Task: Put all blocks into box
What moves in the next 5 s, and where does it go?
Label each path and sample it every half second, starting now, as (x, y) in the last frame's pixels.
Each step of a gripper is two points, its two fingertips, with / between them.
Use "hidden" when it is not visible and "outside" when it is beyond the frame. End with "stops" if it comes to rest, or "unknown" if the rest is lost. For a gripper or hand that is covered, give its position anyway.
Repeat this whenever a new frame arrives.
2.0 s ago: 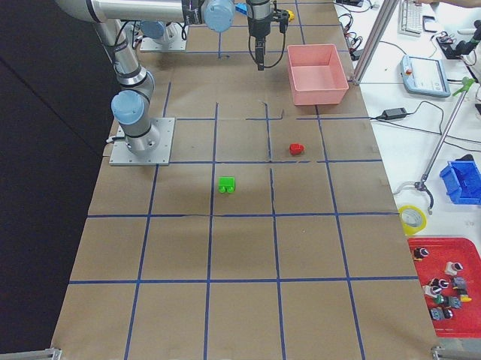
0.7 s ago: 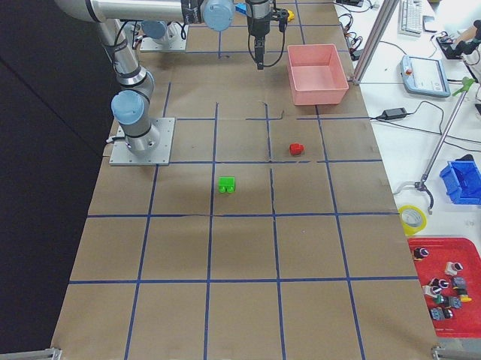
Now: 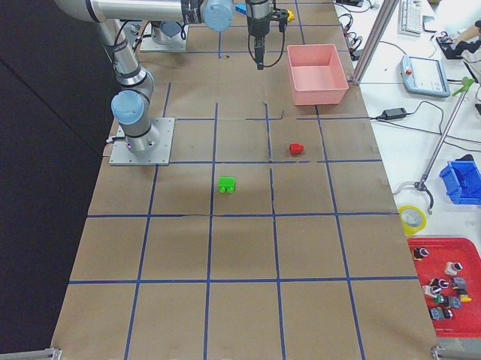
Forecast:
robot's left gripper: outside outside outside outside/(246, 1) (255, 4)/(247, 10) (254, 9)/(245, 14) (253, 10)/(244, 15) (249, 11)/(243, 15) (249, 10)/(244, 13) (252, 2)/(247, 6) outside
robot's right gripper: (262, 56)/(261, 70) (264, 58)/(262, 73) (267, 72)/(267, 87) (262, 87)/(266, 102) (261, 102)/(266, 118) (256, 122)/(259, 137) (244, 145)/(244, 163) (235, 157)/(235, 176) (230, 167)/(229, 186) (231, 174)/(230, 192) (229, 176)/(228, 195)

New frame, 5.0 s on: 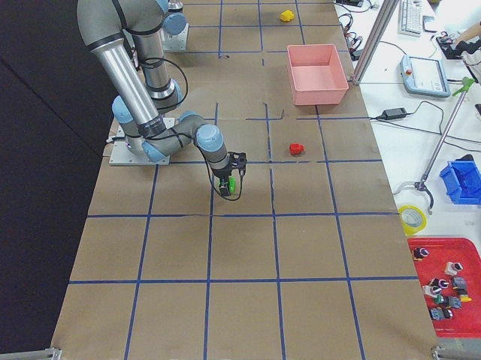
green block: (227, 184) (227, 184) (229, 183) (237, 171) (256, 146) (275, 121) (283, 102) (293, 82) (303, 60) (313, 45) (318, 46)
blue block: hidden hidden hidden (312, 27) (311, 49) (311, 70) stops
robot's left gripper: outside outside (303, 2)/(304, 7) (313, 31)/(315, 36) (315, 51)/(318, 57) (317, 44)/(321, 54) (318, 18)/(323, 26) outside outside stops
robot's right gripper: (229, 177)/(227, 195) (226, 178)/(224, 196) (227, 180)/(226, 193) (231, 171)/(229, 184) (259, 146)/(260, 160) (274, 117)/(277, 131) (281, 100)/(283, 114) (291, 78)/(292, 92) (300, 51)/(300, 63) (312, 42)/(312, 53) (318, 44)/(318, 55)

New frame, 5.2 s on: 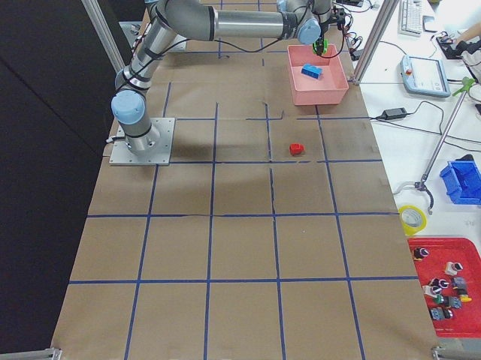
green block: (320, 47) (317, 69) (315, 84) hidden hidden hidden (315, 84) stops
red block: (296, 149) (296, 149) (296, 149) (296, 149) (296, 149) (296, 149) (296, 149) (297, 149) (297, 146) (300, 138) (307, 119)
yellow block: hidden hidden hidden (287, 16) (287, 16) (287, 16) (287, 16) hidden hidden (313, 5) hidden
robot's left gripper: outside outside (283, 2)/(294, 6) (285, 10)/(297, 15) (285, 14)/(296, 18) (284, 15)/(295, 19) (285, 18)/(293, 20) (291, 9)/(299, 11) outside (312, 16)/(317, 21) (313, 40)/(317, 46)
robot's right gripper: (318, 45)/(319, 56) (319, 40)/(321, 56) (324, 53)/(328, 67) (317, 94)/(322, 108) (303, 127)/(306, 143) (299, 136)/(303, 151) (293, 140)/(296, 154) (291, 142)/(294, 156) (291, 146)/(293, 153) (293, 139)/(295, 145) (296, 125)/(298, 131)

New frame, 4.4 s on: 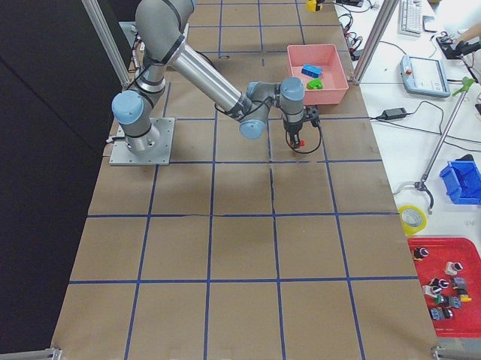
red block: (298, 143) (305, 124) (312, 104) (316, 81) (318, 56) (314, 54) (307, 67) (301, 76) stops
yellow block: (313, 5) hidden hidden hidden (295, 60) stops
robot's left gripper: (311, 8)/(317, 13) (313, 35)/(317, 41) (312, 45)/(316, 52) (314, 28)/(319, 37) outside/(309, 7) outside outside outside stops
robot's right gripper: (292, 143)/(294, 149) (295, 129)/(296, 135) (303, 111)/(305, 117) (311, 78)/(314, 83) (311, 50)/(312, 56) (319, 44)/(321, 50) (318, 40)/(323, 53) (305, 39)/(311, 52) (271, 37)/(274, 49) (239, 45)/(240, 57) (232, 52)/(230, 65)

